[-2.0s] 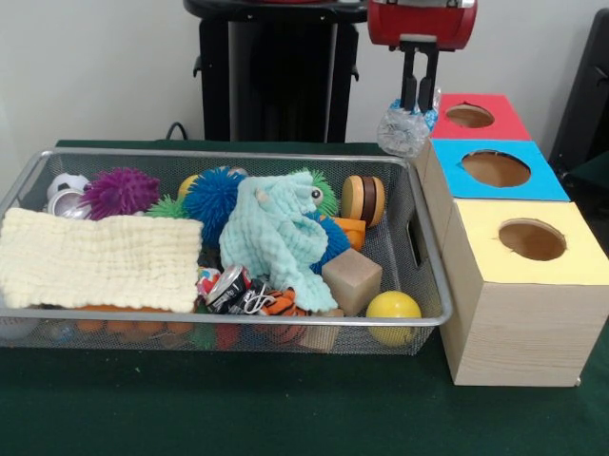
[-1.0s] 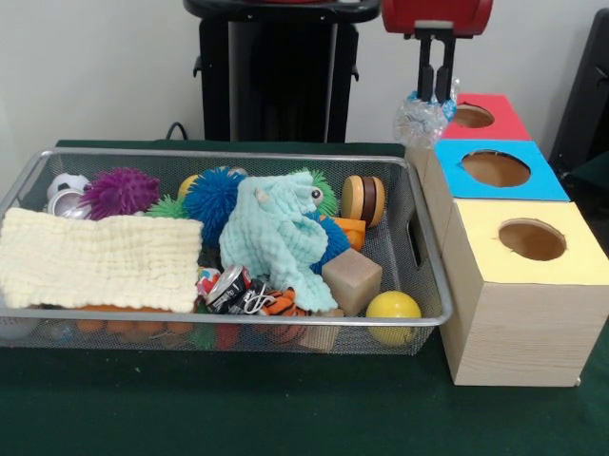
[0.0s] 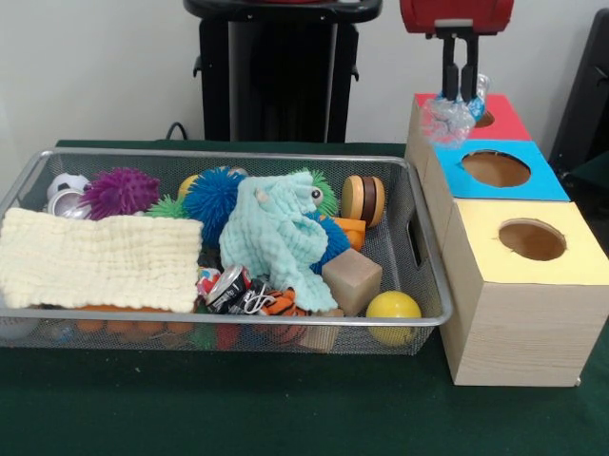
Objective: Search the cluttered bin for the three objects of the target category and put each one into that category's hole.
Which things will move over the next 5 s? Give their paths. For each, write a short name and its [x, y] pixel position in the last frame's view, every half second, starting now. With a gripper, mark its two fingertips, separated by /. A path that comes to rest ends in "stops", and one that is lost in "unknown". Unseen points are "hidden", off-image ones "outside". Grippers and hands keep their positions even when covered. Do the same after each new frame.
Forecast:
crushed clear plastic bottle: [454, 113] [481, 110] [508, 105] [525, 98] [540, 64] [555, 18] [541, 23] [540, 50] [526, 93] [520, 103] [519, 104]
gripper: [451, 99]/[451, 99] [477, 98]/[477, 98] [501, 98]/[501, 98] [515, 93]/[515, 93] [531, 56]/[531, 56] [548, 10]/[548, 10] [531, 18]/[531, 18] [523, 52]/[523, 52] [506, 97]/[506, 97] [500, 109]/[500, 109] [501, 110]/[501, 110]

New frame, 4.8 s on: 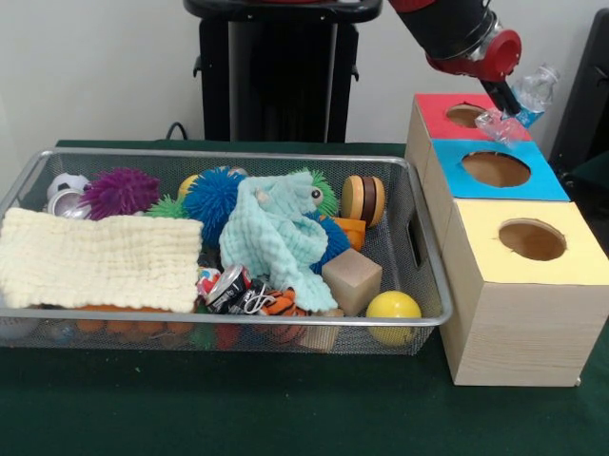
crushed clear plastic bottle: [518, 106] [521, 101] [524, 95] [524, 87] [510, 85] [500, 87] [503, 86] [512, 83] [516, 82] [515, 83] [514, 90]
gripper: [500, 111]/[500, 111] [502, 103]/[502, 103] [506, 96]/[506, 96] [507, 86]/[507, 86] [493, 86]/[493, 86] [480, 88]/[480, 88] [488, 87]/[488, 87] [496, 86]/[496, 86] [501, 85]/[501, 85] [500, 85]/[500, 85] [499, 93]/[499, 93]

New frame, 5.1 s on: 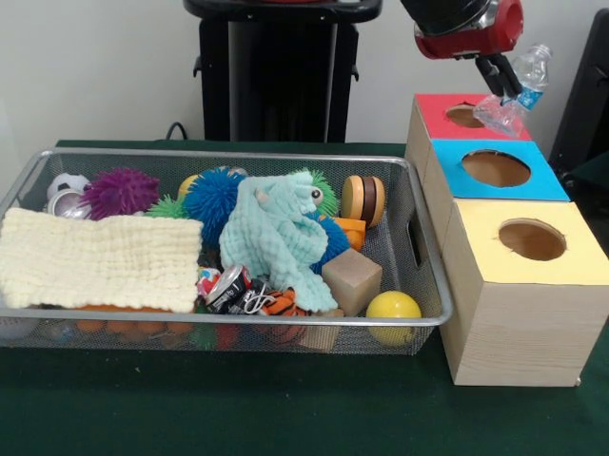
crushed clear plastic bottle: [514, 92] [518, 93] [518, 91] [518, 89] [523, 96] [532, 102] [525, 119] [514, 120] [511, 114] stops
gripper: [501, 96]/[501, 96] [503, 96]/[503, 96] [504, 93]/[504, 93] [503, 94]/[503, 94] [508, 102]/[508, 102] [518, 109]/[518, 109] [508, 131]/[508, 131] [496, 133]/[496, 133] stops

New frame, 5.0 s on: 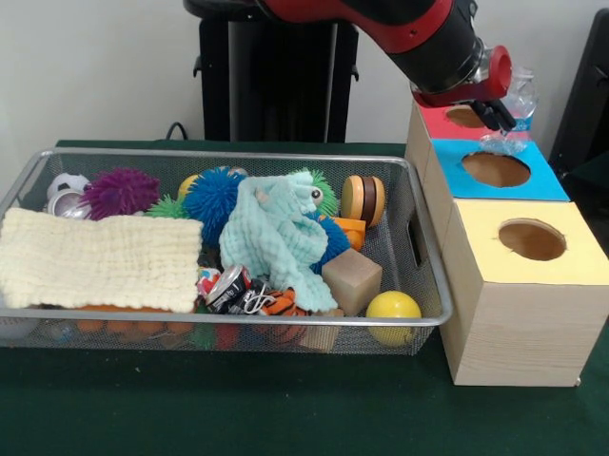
crushed clear plastic bottle: [512, 113] [512, 113] [511, 114] [510, 118] [508, 128] [507, 136] stops
gripper: [496, 129]/[496, 129] [496, 130]/[496, 130] [495, 133]/[495, 133] [493, 138]/[493, 138] [486, 153]/[486, 153] [481, 162]/[481, 162] [477, 163]/[477, 163] [477, 163]/[477, 163] [477, 162]/[477, 162] [474, 162]/[474, 162] [471, 161]/[471, 161]

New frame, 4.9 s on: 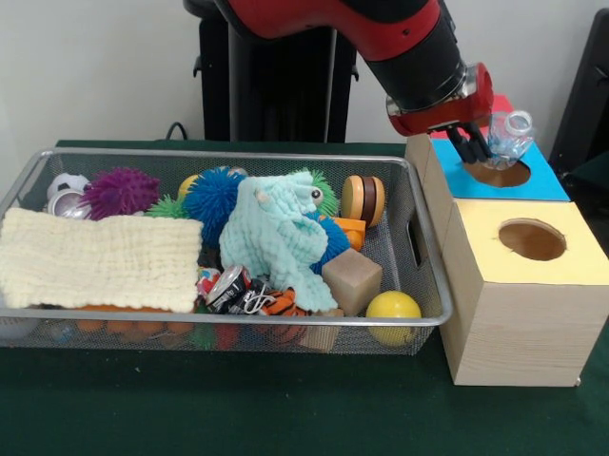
gripper: [471, 161]/[471, 161] [468, 162]/[468, 162] [465, 162]/[465, 162] [451, 172]/[451, 172] [442, 179]/[442, 179] [405, 178]/[405, 178] [369, 156]/[369, 156] [330, 153]/[292, 150] [306, 154]/[261, 149] [274, 160]/[230, 151] [233, 179]/[189, 168]

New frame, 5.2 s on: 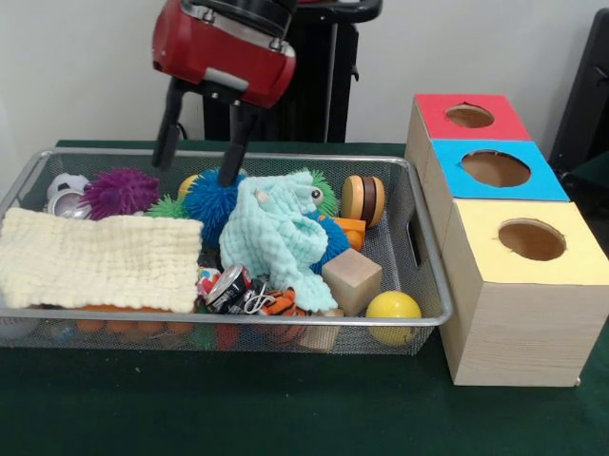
pale yellow cloth: [99, 261] [99, 261] [99, 261] [99, 261] [99, 261] [99, 258] [101, 258] [101, 258] [99, 258] [107, 259] [166, 241]
gripper: [221, 181]/[175, 169] [140, 187]/[89, 174] [106, 216]/[56, 206] [136, 243]/[91, 239] [152, 271]/[111, 270] [179, 285]/[141, 287] [191, 289]/[154, 291] [194, 301]/[158, 304] [192, 310]/[163, 313] [184, 292]/[184, 292] [249, 220]/[249, 220]

